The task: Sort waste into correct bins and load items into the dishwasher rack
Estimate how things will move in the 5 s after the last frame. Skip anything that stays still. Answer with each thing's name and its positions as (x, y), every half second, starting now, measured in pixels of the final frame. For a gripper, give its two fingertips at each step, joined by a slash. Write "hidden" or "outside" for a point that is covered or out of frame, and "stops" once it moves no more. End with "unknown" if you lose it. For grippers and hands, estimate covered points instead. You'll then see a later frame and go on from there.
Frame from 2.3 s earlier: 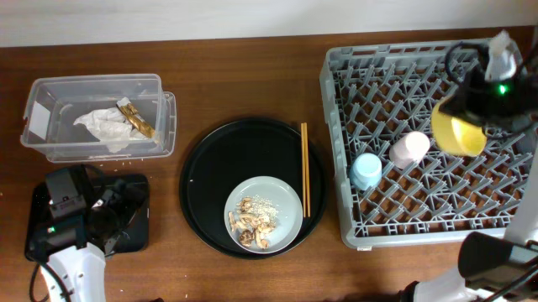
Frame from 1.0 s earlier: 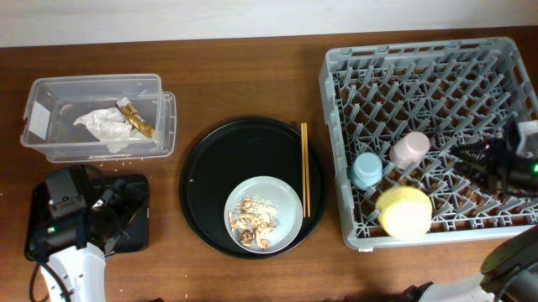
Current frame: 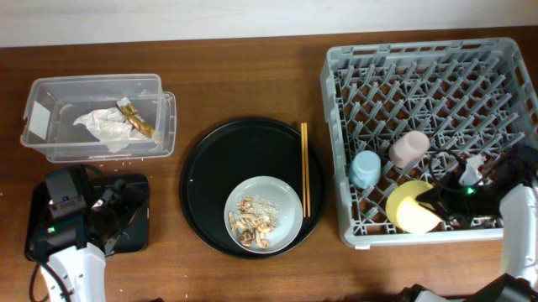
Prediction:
robot's right gripper: (416, 197)/(417, 199) (422, 153)/(426, 157) (412, 191)/(412, 191) (403, 189)/(405, 190) (331, 173)/(351, 173) (336, 198)/(344, 197) (344, 206)/(352, 205) (317, 157)/(333, 157) (292, 150)/(305, 150) (287, 152)/(301, 153) (291, 155)/(306, 156)

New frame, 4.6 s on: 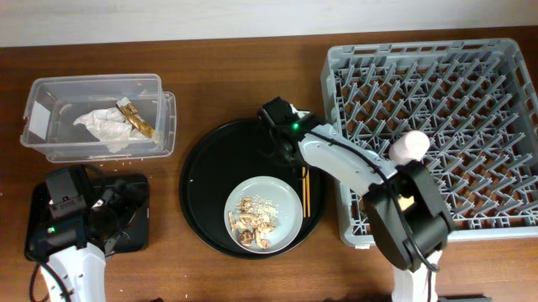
wooden chopstick: (303, 169) (304, 169) (301, 170) (315, 147) (339, 113) (344, 110) stops
wooden chopstick: (308, 169) (308, 169) (308, 170) (308, 170) (308, 170) (308, 170) (308, 170) (308, 170) (307, 162) (337, 111) (348, 106)
light grey plate: (263, 215) (263, 215) (263, 215) (260, 214) (254, 214) stops
robot's right gripper: (288, 155)/(302, 156) (291, 155)/(306, 156) (292, 156)/(304, 157) (298, 157)/(299, 157) (362, 72)/(362, 72) (342, 89)/(354, 89) (298, 138)/(316, 138) (301, 162)/(316, 163) (307, 170)/(308, 170) (361, 68)/(362, 68) (340, 90)/(359, 90)

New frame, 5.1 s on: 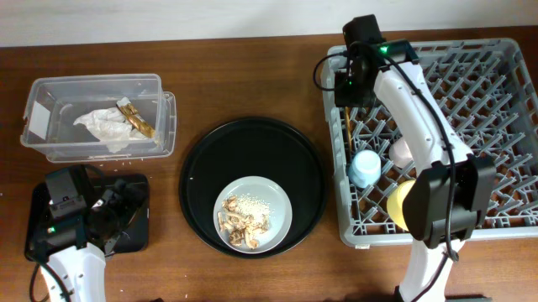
light grey plate: (252, 214) (252, 214) (252, 214) (252, 214) (252, 214) (252, 214) (252, 214) (252, 214) (245, 214) (195, 200) (133, 188)
food scraps: (243, 221) (243, 221) (243, 221) (243, 221) (243, 221) (243, 221) (243, 221) (243, 222) (244, 222) (163, 203) (132, 200)
robot's left gripper: (115, 236)/(139, 196) (115, 236)/(139, 196) (115, 236)/(139, 196) (115, 236)/(139, 196) (133, 228)/(156, 191) (245, 196)/(291, 206) (273, 204)/(298, 202) (289, 212)/(301, 210) (285, 214)/(285, 214) (244, 192)/(244, 192) (157, 151)/(157, 151)
robot's right gripper: (342, 100)/(360, 100) (372, 173)/(399, 173) (450, 145)/(496, 176) (458, 163)/(495, 195) (455, 159)/(491, 190) stops

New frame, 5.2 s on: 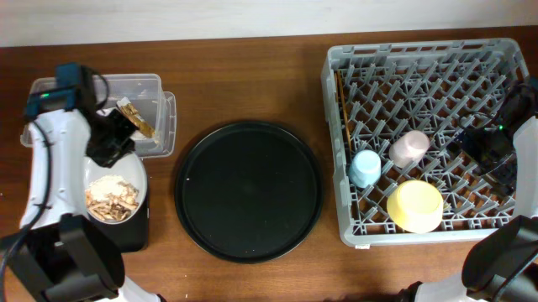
light grey plate: (111, 185) (99, 184) (87, 183) (82, 183) (140, 183) (196, 181) (241, 189) (250, 190) stops
food scraps: (111, 199) (103, 207) (95, 216) (92, 219) stops
robot's left gripper: (135, 149)/(135, 149) (98, 147)/(98, 147) (61, 149)/(61, 149) (56, 151)/(56, 151) (94, 151)/(94, 151) (262, 168)/(262, 168) (284, 187)/(285, 187) (199, 130)/(219, 126) (54, 157)/(92, 125) stops
robot's right gripper: (454, 159)/(490, 190) (454, 159)/(490, 190) (454, 159)/(490, 190) (454, 159)/(490, 190) (454, 159)/(490, 190) (454, 159)/(490, 190) (454, 159)/(490, 190) (454, 159)/(490, 190) (376, 154)/(397, 167) (271, 174)/(298, 170) (279, 192)/(295, 190)

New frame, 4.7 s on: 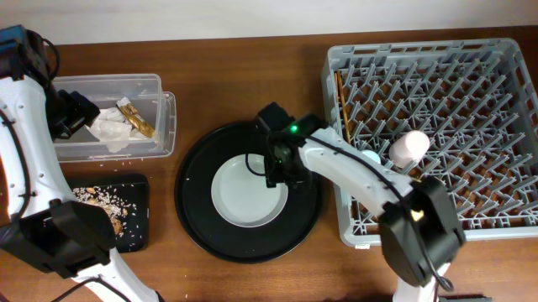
light grey plate: (250, 190) (250, 190) (308, 126) (352, 81) (358, 77) (354, 86) (356, 89) stops
robot's right gripper: (275, 183)/(300, 181) (282, 193)/(293, 193) (307, 165)/(307, 165) (424, 70)/(424, 70) (396, 80)/(397, 80) (348, 98)/(384, 101) (324, 171)/(380, 169) (309, 190)/(363, 180) (285, 193)/(325, 165) (341, 198)/(378, 178) (363, 185)/(404, 178)

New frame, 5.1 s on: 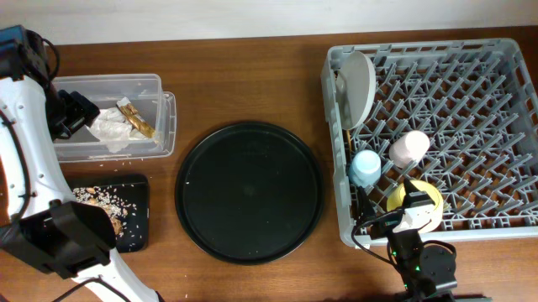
robot's left gripper: (51, 158)/(89, 126) (51, 158)/(89, 126) (51, 158)/(89, 126) (54, 158)/(92, 125) (72, 167)/(110, 132) (133, 233)/(169, 209) (139, 201)/(184, 196) (148, 189)/(194, 192) (134, 192)/(182, 194) stops
robot's right gripper: (362, 187)/(403, 180) (373, 185)/(418, 179) (378, 183)/(423, 179) stops

